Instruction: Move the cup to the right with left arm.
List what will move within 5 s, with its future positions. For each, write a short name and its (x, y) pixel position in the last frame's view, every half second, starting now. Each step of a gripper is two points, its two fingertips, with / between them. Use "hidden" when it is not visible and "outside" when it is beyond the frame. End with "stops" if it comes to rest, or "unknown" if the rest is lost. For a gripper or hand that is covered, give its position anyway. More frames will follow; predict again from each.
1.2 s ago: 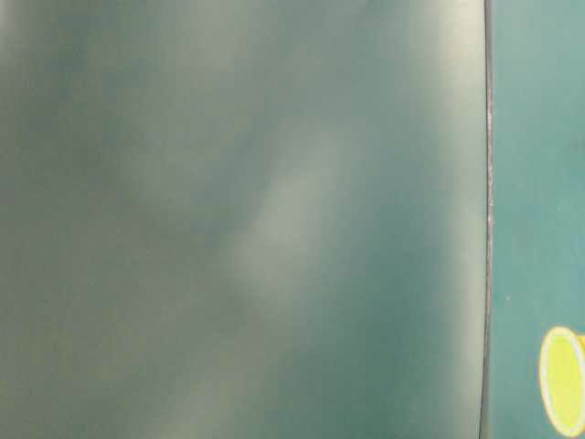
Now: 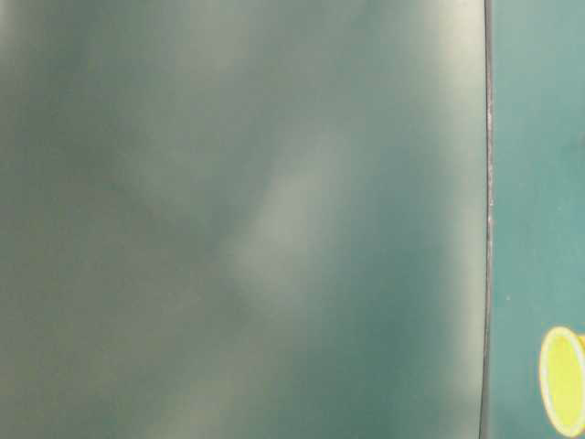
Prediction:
yellow cup: (567, 381) (567, 381) (567, 381) (567, 381) (567, 380) (567, 378) (565, 357) (565, 342) (560, 318) (544, 271) (527, 188)
black robot gripper: outside outside outside outside outside (583, 398)/(583, 411) (579, 358)/(583, 377) (575, 340)/(583, 358) (560, 319)/(582, 330) (520, 270)/(566, 273) (497, 190)/(536, 179)

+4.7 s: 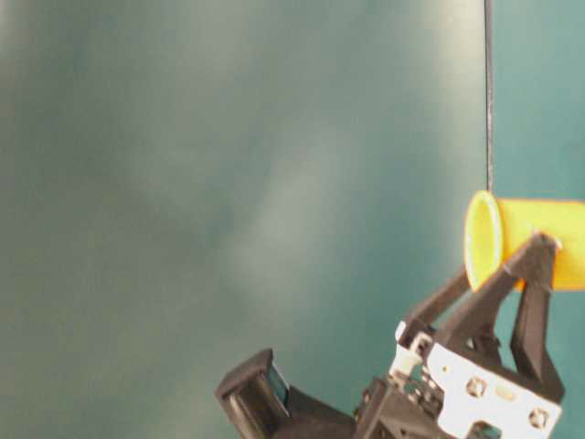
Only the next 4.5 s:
yellow cup: (532, 243) (523, 146) hidden hidden hidden hidden hidden hidden hidden hidden
black robot gripper: (503, 242)/(544, 240) (493, 151)/(530, 133) outside outside outside outside outside outside outside outside

